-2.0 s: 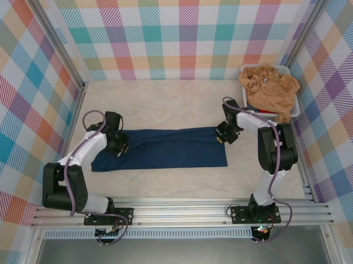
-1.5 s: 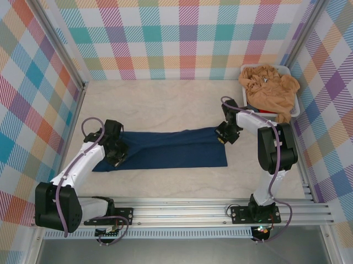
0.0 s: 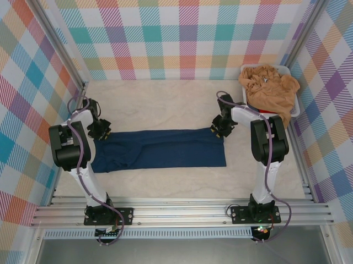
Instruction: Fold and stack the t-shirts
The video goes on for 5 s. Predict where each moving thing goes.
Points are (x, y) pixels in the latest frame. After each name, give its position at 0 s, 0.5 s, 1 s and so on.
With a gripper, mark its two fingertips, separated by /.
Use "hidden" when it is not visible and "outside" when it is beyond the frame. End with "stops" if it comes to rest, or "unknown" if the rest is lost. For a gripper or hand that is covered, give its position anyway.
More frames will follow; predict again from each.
robot's left gripper: (106, 137)/(107, 134) (91, 128)/(95, 121) (109, 156)/(115, 149) (115, 164)/(120, 154) (105, 157)/(111, 149) (102, 145)/(108, 142) (102, 146)/(108, 143) (105, 144)/(107, 143) (105, 145)/(105, 145) (104, 153)/(104, 153) (102, 156)/(103, 155)
robot's right gripper: (214, 132)/(218, 135) (214, 129)/(219, 133) (206, 128)/(213, 131) (168, 148)/(173, 149) (175, 145)/(180, 147) (182, 143)/(187, 146) stops

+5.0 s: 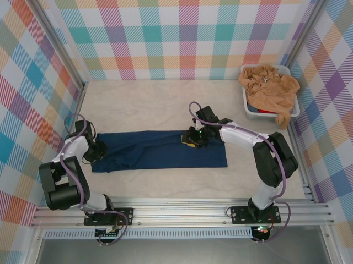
robot's left gripper: (102, 156)/(103, 155) (104, 150)/(110, 145) (116, 170)/(121, 161) (102, 156)/(105, 152) (103, 156)/(108, 149) (106, 157)/(107, 153) (103, 148)/(105, 145) (105, 153)/(107, 146) (105, 143)/(105, 143) (104, 138)/(104, 138) (104, 153)/(104, 152)

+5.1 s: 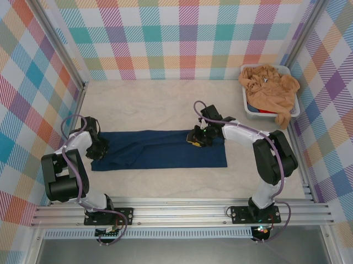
navy blue printed t-shirt: (160, 150) (160, 150) (160, 150) (160, 150) (160, 150) (160, 150) (161, 148) (169, 138) (176, 135) (178, 136) (179, 136)
robot's left gripper: (103, 156)/(105, 153) (119, 140)/(122, 137) (129, 162)/(132, 159) (132, 163)/(132, 163) (133, 169)/(138, 165) (130, 147)/(136, 142) (121, 150)/(126, 145) (141, 109)/(145, 105) (177, 99)/(180, 95) (156, 91)/(163, 83) (144, 168)/(153, 163)
robot's right gripper: (189, 141)/(193, 143) (205, 134)/(210, 137) (210, 132)/(214, 135) (210, 133)/(214, 136) (213, 135)/(217, 138) (215, 137)/(219, 141) (220, 144)/(223, 146) (204, 168)/(207, 170) (175, 175)/(179, 177) (182, 151)/(192, 154) (198, 172)/(205, 174)

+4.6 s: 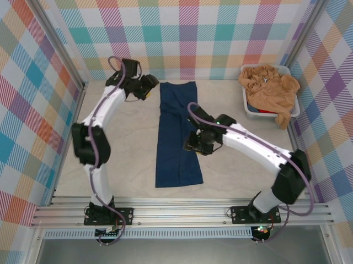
navy blue printed t-shirt: (179, 136) (179, 136) (179, 136) (179, 138) (179, 140) (180, 142) (180, 142) (180, 140) (180, 133) (180, 125) (180, 121)
robot's left gripper: (151, 93)/(158, 85) (144, 182)/(153, 177) (152, 188)/(158, 184) (155, 183)/(155, 182) (149, 190)/(157, 186) (153, 192)/(158, 190) (159, 191)/(160, 190) (162, 189)/(162, 189) (163, 165)/(164, 165) (164, 133)/(164, 133) (160, 124)/(160, 124)
robot's right gripper: (188, 149)/(196, 151) (198, 176)/(205, 178) (200, 182)/(204, 183) (199, 189)/(199, 189) (199, 190)/(204, 192) (200, 189)/(205, 192) (200, 190)/(204, 192) (202, 190)/(202, 190) (199, 169)/(199, 169) (198, 137)/(198, 137) (198, 125)/(198, 125)

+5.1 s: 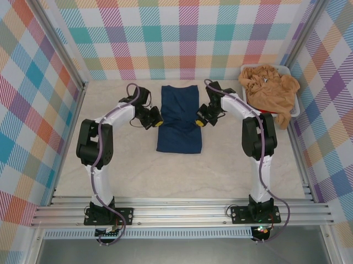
navy blue printed t-shirt: (180, 120) (180, 120) (180, 120) (180, 120) (176, 137) (173, 148) (171, 145) (170, 143) (170, 142) (170, 141) (167, 136)
robot's left gripper: (161, 123)/(161, 123) (153, 124)/(159, 119) (153, 157)/(159, 150) (162, 148)/(163, 147) (161, 151)/(161, 151) (156, 176)/(156, 176) (149, 153)/(149, 153) (149, 133)/(149, 133) (140, 122)/(143, 115) (160, 140)/(164, 134) (154, 138)/(157, 134)
robot's right gripper: (198, 124)/(198, 124) (199, 119)/(205, 124) (196, 151)/(203, 156) (195, 148)/(196, 149) (199, 152)/(199, 152) (201, 169)/(201, 169) (193, 139)/(193, 139) (188, 121)/(188, 121) (185, 110)/(191, 114) (182, 131)/(184, 133) (181, 134)/(184, 136)

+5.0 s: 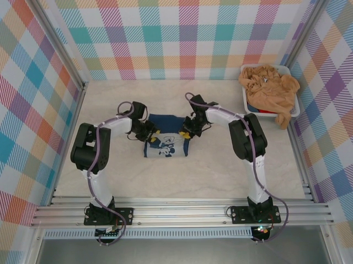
navy blue printed t-shirt: (167, 136) (167, 136) (167, 137) (145, 126) (122, 113) (111, 107) (105, 103) stops
robot's left gripper: (154, 138)/(158, 134) (163, 135)/(169, 127) (168, 141)/(171, 132) (146, 135)/(147, 126) (107, 111)/(109, 104) (104, 108)/(108, 98) (97, 92)/(109, 76) (94, 155)/(115, 149) (106, 135)/(124, 131) stops
robot's right gripper: (181, 134)/(184, 136) (189, 125)/(194, 128) (197, 133)/(202, 136) (205, 141)/(210, 145) (212, 148)/(217, 153) (214, 146)/(222, 153) (224, 112)/(242, 121) (243, 144)/(264, 147) (237, 129)/(255, 130) stops

